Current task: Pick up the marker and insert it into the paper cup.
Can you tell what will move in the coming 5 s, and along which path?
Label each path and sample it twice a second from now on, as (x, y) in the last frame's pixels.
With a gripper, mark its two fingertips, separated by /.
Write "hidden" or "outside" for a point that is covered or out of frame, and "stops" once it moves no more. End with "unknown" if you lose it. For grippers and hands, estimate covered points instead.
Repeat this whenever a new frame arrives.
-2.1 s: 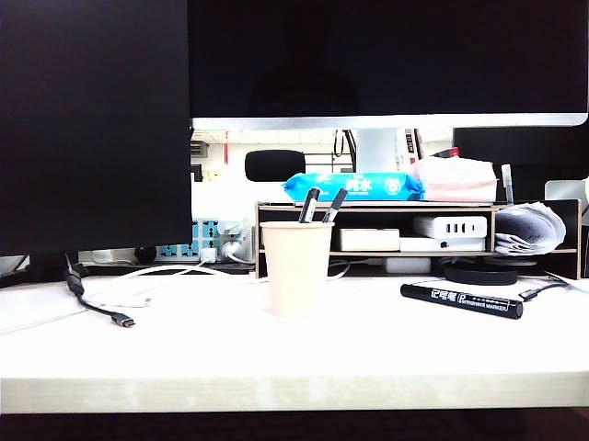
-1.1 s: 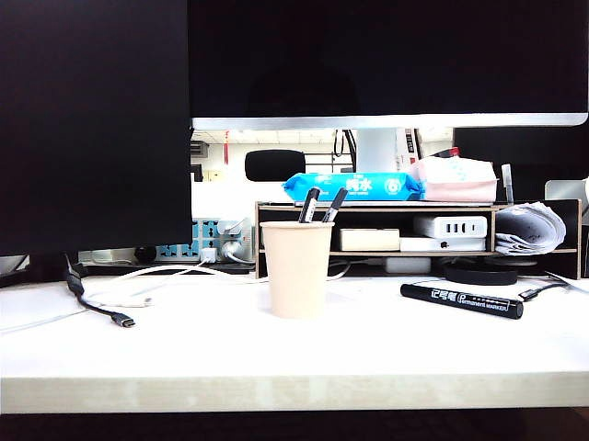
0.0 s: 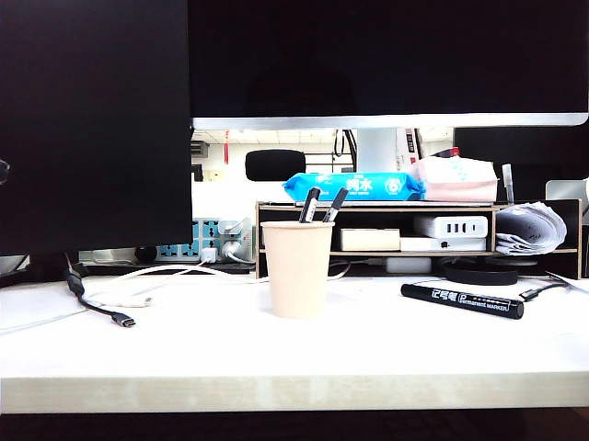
black permanent marker: (461, 301) (461, 301) (461, 301) (461, 301) (461, 301) (461, 301) (461, 301) (461, 301) (463, 300) (436, 241) (384, 166)
robot's right gripper: outside outside (449, 199)/(449, 199) (413, 260)/(413, 259) (398, 264)/(410, 262) (402, 293)/(414, 290) (403, 294)/(415, 290) (405, 302)/(417, 298) (410, 301)/(415, 300) (403, 266)/(408, 265) (347, 123)/(351, 129)

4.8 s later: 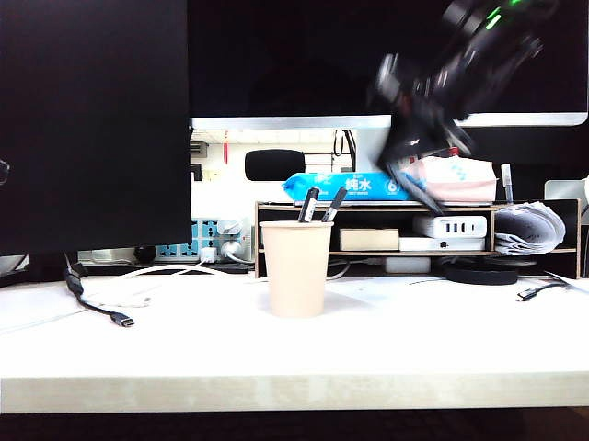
black permanent marker: (412, 189) (338, 130) (302, 138) (276, 161) (279, 191) (283, 220) (283, 223) (281, 231) (279, 228) (272, 229) (272, 229)
robot's right gripper: (368, 166)/(373, 170) (302, 86)/(304, 93) (259, 57)/(261, 64) (243, 116)/(245, 121) (245, 150)/(248, 155) (246, 172)/(249, 177) (246, 177)/(249, 182) (245, 176)/(251, 185) (250, 165)/(255, 175) (290, 54)/(292, 58) (392, 26)/(392, 26)

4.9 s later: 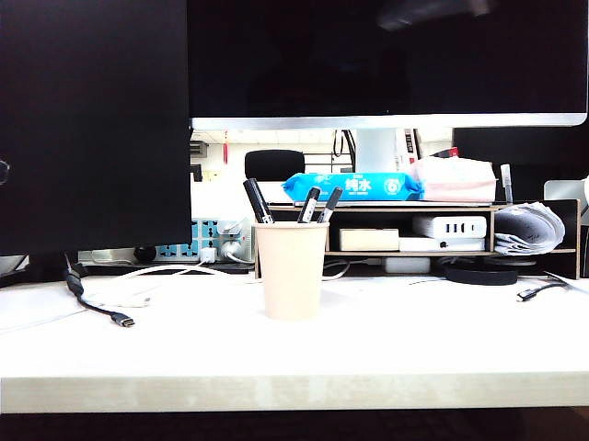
robot's right gripper: (382, 20)/(382, 20) (493, 72)/(493, 72) outside outside outside outside outside outside outside outside outside

